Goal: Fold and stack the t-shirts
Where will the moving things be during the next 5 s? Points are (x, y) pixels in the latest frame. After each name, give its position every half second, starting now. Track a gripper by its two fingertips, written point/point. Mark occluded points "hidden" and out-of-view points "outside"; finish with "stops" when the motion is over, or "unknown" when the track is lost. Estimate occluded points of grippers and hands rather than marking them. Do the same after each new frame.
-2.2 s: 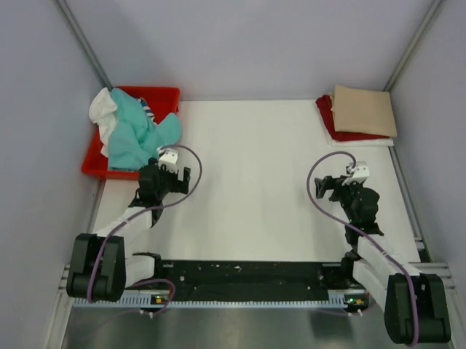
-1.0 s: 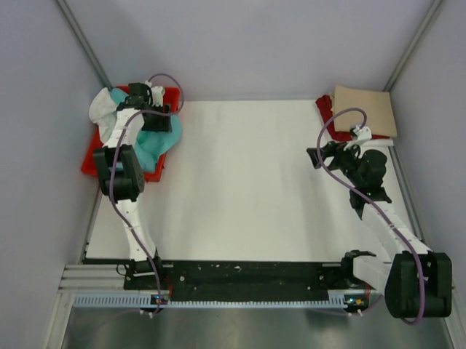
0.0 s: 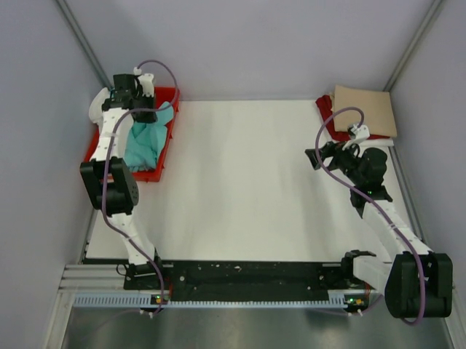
turquoise t-shirt: (144, 137) (170, 130) (231, 200) (241, 212) (239, 209) (251, 184) (258, 168) (258, 167) (251, 173) (245, 178) (247, 177)
robot's left gripper: (157, 119)/(157, 119) (166, 86)/(166, 86) (270, 175)/(271, 180) (232, 158)/(242, 174) (172, 166)/(187, 175) (172, 180)/(185, 190) (197, 187)/(206, 201) (206, 192)/(216, 206) (200, 174)/(200, 174) (199, 151)/(209, 162) (210, 205)/(212, 224)
robot's right gripper: (307, 149)/(325, 145) (307, 144)/(325, 139) (317, 141)/(339, 142) (304, 157)/(322, 157) (272, 205)/(273, 204) (278, 126)/(289, 124) (276, 168)/(297, 163) (280, 198)/(280, 198) (251, 206)/(251, 206) (246, 195)/(257, 190) (256, 199)/(270, 194)

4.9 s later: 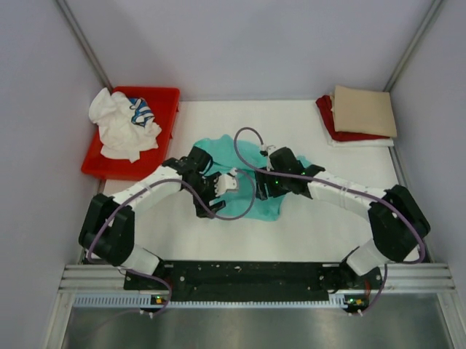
turquoise t-shirt: (248, 177) (247, 175) (244, 165) (216, 152) (194, 173) (196, 174) (197, 174) (196, 176) (224, 174) (262, 165) (261, 163)
robot's left gripper: (212, 198)/(214, 217) (217, 208)/(219, 219) (213, 162)/(213, 162) (146, 84)/(146, 84) (219, 70)/(219, 70) (241, 101)/(253, 119) (174, 90)/(197, 106) (129, 139)/(154, 149) (134, 141)/(158, 152) (137, 150)/(161, 161) (141, 154)/(164, 164)
robot's right gripper: (257, 195)/(271, 190) (266, 202)/(271, 200) (270, 172)/(271, 172) (274, 131)/(274, 131) (270, 147)/(271, 146) (271, 169)/(282, 165) (220, 180)/(232, 170) (200, 184)/(205, 181) (235, 178)/(236, 178) (268, 169)/(288, 160) (272, 214)/(294, 209)

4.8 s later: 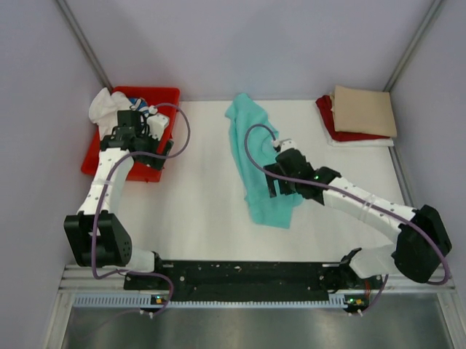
turquoise t-shirt: (261, 164) (261, 162) (259, 161) (271, 161) (264, 156) (258, 148) (238, 166) (247, 171) stops
robot's left gripper: (140, 154)/(163, 164) (141, 153)/(163, 164) (147, 149)/(169, 161) (226, 166)/(234, 188) (244, 194)/(245, 203) (187, 140)/(187, 140) (179, 157)/(179, 157) (203, 120)/(210, 133) (200, 166)/(202, 179) (199, 176)/(200, 181) (196, 166)/(198, 174)
robot's right gripper: (271, 188)/(294, 181) (275, 214)/(278, 214) (237, 147)/(237, 147) (335, 125)/(336, 125) (333, 141)/(333, 142) (326, 145)/(327, 145) (315, 155)/(316, 155) (318, 164)/(318, 164) (318, 162)/(319, 162) stops

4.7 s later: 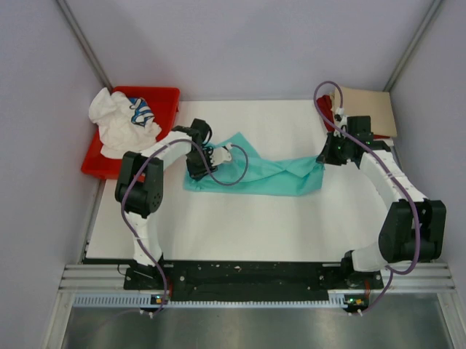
turquoise t-shirt: (248, 172) (248, 171) (250, 169) (249, 159) (244, 155) (253, 167) (251, 165) (250, 179) (250, 193) stops
robot's left gripper: (197, 173)/(199, 180) (194, 168)/(196, 175) (196, 175)/(196, 175) (181, 142)/(181, 142) (123, 122)/(123, 122) (144, 110)/(144, 110) (151, 87)/(151, 87) (115, 103)/(115, 103) (124, 119)/(124, 119) (173, 128)/(173, 128) (178, 146)/(178, 146)
robot's right gripper: (318, 160)/(319, 160) (318, 160)/(319, 160) (318, 161)/(319, 161) (329, 137)/(329, 137) (353, 125)/(353, 124) (336, 94)/(336, 94) (329, 66)/(330, 66) (359, 91)/(360, 91) (351, 113)/(352, 113) (310, 126)/(311, 126) (306, 165)/(306, 165)

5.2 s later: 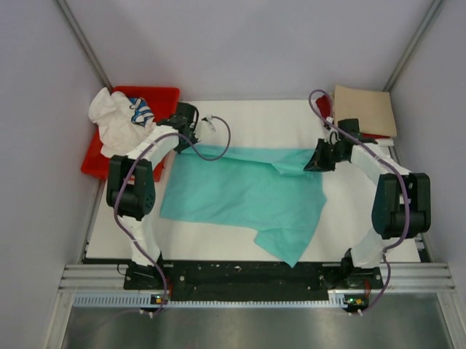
turquoise t-shirt: (251, 195) (251, 196) (251, 196) (252, 195) (254, 189) (255, 187) (255, 187) (254, 187) (252, 182) (250, 174) (247, 171)
robot's left gripper: (176, 147)/(176, 147) (176, 153)/(176, 154) (177, 150)/(180, 157) (182, 145)/(185, 148) (177, 144)/(182, 149) (174, 135)/(182, 147) (173, 208)/(175, 223) (172, 213)/(172, 215) (169, 198)/(169, 198) (174, 177)/(174, 177) (170, 177)/(170, 177)
robot's right gripper: (305, 170)/(305, 170) (301, 185)/(306, 187) (317, 171)/(318, 171) (316, 163)/(316, 163) (322, 147)/(322, 147) (277, 163)/(286, 148) (301, 251)/(296, 231) (300, 252)/(298, 246) (301, 226)/(301, 226) (302, 171)/(302, 170) (298, 153)/(298, 153)

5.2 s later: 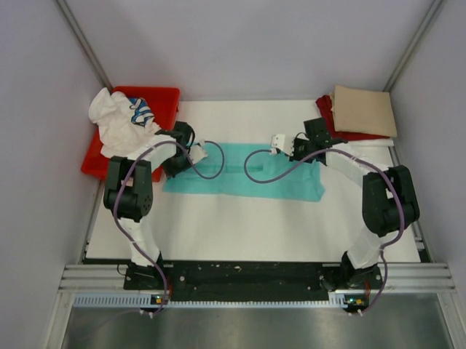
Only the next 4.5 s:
robot's left gripper: (169, 178)/(169, 178) (168, 168)/(172, 173) (176, 162)/(177, 163) (174, 185)/(175, 186) (184, 194)/(186, 197) (178, 174)/(179, 175) (201, 221)/(201, 224) (205, 207)/(205, 214) (201, 227)/(197, 237) (202, 230)/(199, 237)
robot's right gripper: (298, 154)/(298, 154) (299, 146)/(301, 142) (307, 137)/(308, 137) (307, 171)/(308, 171) (307, 141)/(307, 141) (309, 164)/(309, 164) (293, 128)/(294, 128) (285, 130)/(293, 125) (256, 246)/(251, 229) (257, 258)/(252, 247)

